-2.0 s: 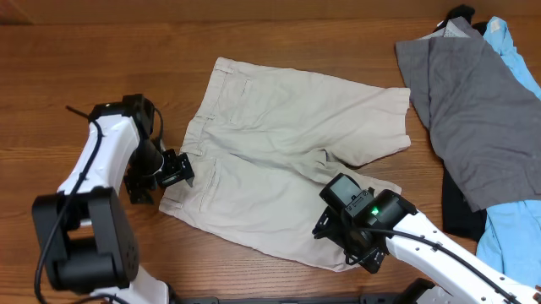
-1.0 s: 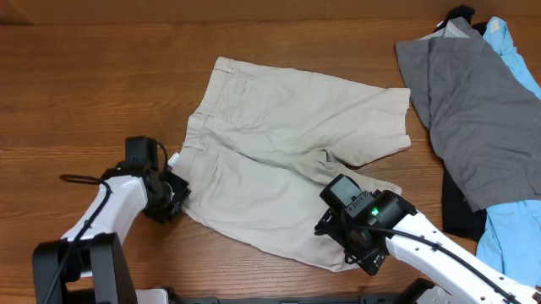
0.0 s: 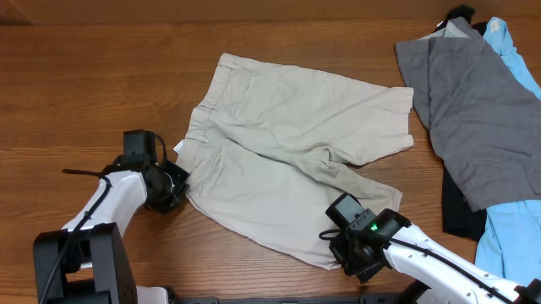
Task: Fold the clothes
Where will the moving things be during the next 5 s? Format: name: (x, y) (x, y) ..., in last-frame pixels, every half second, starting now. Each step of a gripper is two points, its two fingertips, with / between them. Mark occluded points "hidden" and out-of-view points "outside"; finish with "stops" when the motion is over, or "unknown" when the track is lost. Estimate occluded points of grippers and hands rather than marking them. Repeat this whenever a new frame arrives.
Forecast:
beige shorts: (289, 159) (288, 155) (285, 146) (274, 148) (269, 139) (267, 135) (269, 131) stops
robot's left gripper: (185, 191)/(186, 190) (174, 180)/(175, 179) (157, 162)/(158, 161) (142, 159)/(144, 158) (146, 128)/(147, 127) (162, 100)/(163, 99) (165, 91)/(177, 84) (134, 103)/(169, 84) (113, 90)/(151, 72) (129, 119)/(166, 102) (146, 127)/(180, 117)
robot's right gripper: (343, 264)/(344, 265) (361, 252)/(361, 252) (387, 238)/(387, 238) (382, 196)/(382, 196) (368, 136)/(368, 136) (364, 108)/(364, 108) (359, 102)/(361, 103) (355, 105)/(391, 121) (342, 104)/(380, 116) (351, 115)/(355, 115) (349, 127)/(349, 127)

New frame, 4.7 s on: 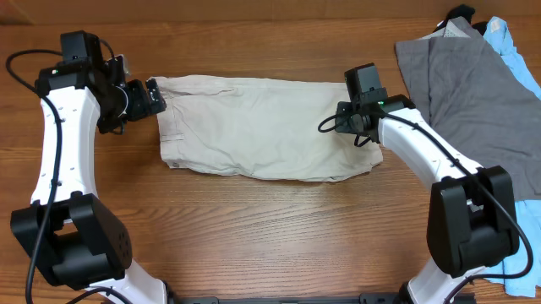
beige shorts: (266, 127) (268, 127) (275, 127) (278, 128) (255, 132) (231, 136) (250, 136) (270, 136) (278, 138) stops
robot's left gripper: (128, 119)/(166, 105) (157, 134)/(188, 124) (178, 119)/(206, 113) (204, 120)/(206, 120) (159, 137)/(161, 137) (149, 122)/(150, 121) (202, 109)/(203, 109) (280, 104)/(282, 104) (286, 124)/(309, 121) (285, 115)/(322, 112) (265, 124)/(272, 125)
robot's right gripper: (350, 120)/(351, 120) (349, 129)/(350, 129) (349, 131)/(350, 131) (348, 131)/(350, 131) (326, 127)/(331, 128) (318, 136)/(318, 136) (313, 146)/(313, 146) (313, 146)/(313, 146) (313, 143)/(316, 144) (355, 99)/(375, 110) (375, 103)/(391, 111)

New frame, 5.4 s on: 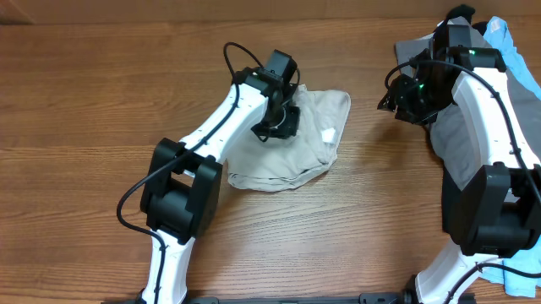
beige shorts: (284, 139) (294, 139) (298, 133) (229, 115) (130, 96) (117, 99) (114, 102) stops
robot's left gripper: (289, 133)/(290, 133) (299, 137)/(305, 139) (281, 124)/(302, 140) (189, 100)/(220, 98) (108, 109)/(135, 90) (97, 117)/(126, 95) (65, 70)/(103, 44) (153, 73)/(199, 62) stops
robot's right gripper: (379, 107)/(396, 115) (380, 107)/(399, 116) (378, 106)/(401, 117) (377, 106)/(401, 118) (377, 106)/(402, 118) (372, 99)/(407, 114) (388, 50)/(430, 62) (376, 82)/(425, 85) (380, 84)/(430, 86) stops

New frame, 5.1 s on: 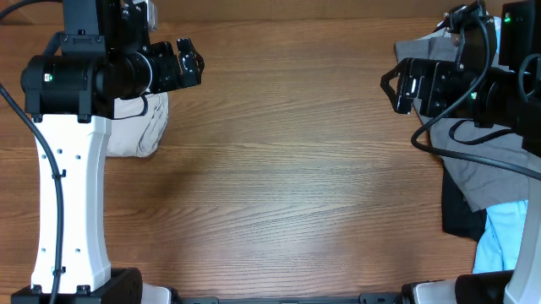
robot's left gripper: (156, 74)/(202, 63) (156, 74)/(202, 63) (156, 74)/(202, 63) (156, 74)/(202, 63) (156, 74)/(202, 63) (156, 74)/(202, 63) (156, 74)/(202, 63) (139, 78)/(189, 67) (110, 95)/(173, 103) (160, 162)/(207, 176) (168, 173)/(212, 186)
robot's right gripper: (384, 82)/(435, 84) (412, 59)/(472, 50) (399, 138)/(450, 128) (384, 168)/(429, 159) (375, 176)/(417, 168) stops

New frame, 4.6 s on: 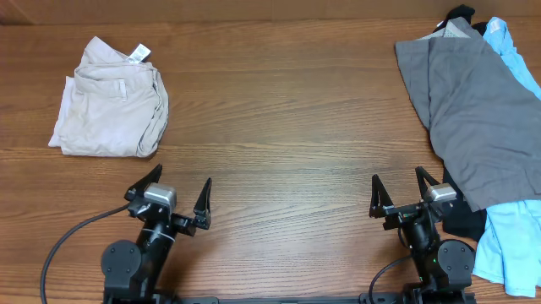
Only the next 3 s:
robot's left gripper: (162, 166)/(208, 180) (168, 173)/(212, 186) (156, 175)/(201, 183) stops

